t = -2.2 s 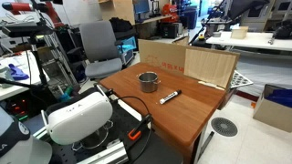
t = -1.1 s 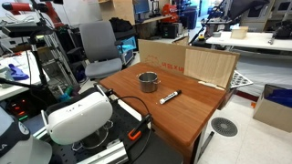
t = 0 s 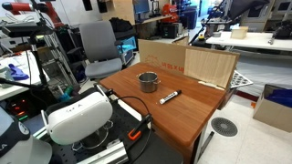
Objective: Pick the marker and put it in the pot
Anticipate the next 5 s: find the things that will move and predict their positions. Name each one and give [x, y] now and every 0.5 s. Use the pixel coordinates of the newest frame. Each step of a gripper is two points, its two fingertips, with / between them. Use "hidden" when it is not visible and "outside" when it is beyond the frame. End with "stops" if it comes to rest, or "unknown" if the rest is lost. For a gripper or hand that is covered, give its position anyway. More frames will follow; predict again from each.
black and white marker: [171, 97] [171, 97] [171, 97] [171, 97] [171, 97] [171, 97] [171, 97] [171, 97] [171, 97] [171, 93] [170, 83]
gripper: [103, 12]/[90, 11] [129, 27]/[114, 23] [151, 45]/[136, 39] [167, 59]/[151, 52] [174, 76]/[159, 67] [179, 87]/[164, 78] [181, 96]/[167, 87] [182, 100]/[169, 91] [179, 97]/[174, 93] [180, 94]/[176, 92] [177, 82]/[173, 80]

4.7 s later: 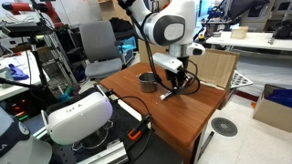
black and white marker: [171, 92] [169, 77] [164, 60] [156, 59] [155, 65] [154, 76] [153, 77] stops
gripper: [178, 91]/[175, 89] [178, 75]/[174, 73] [174, 56]/[170, 54] [163, 56]/[159, 54] [163, 62]/[159, 60] [160, 73]/[157, 71] [164, 74]/[155, 71] [163, 72]/[151, 67] [153, 61]/[141, 57] [146, 60]/[134, 53] [147, 59]/[135, 52]

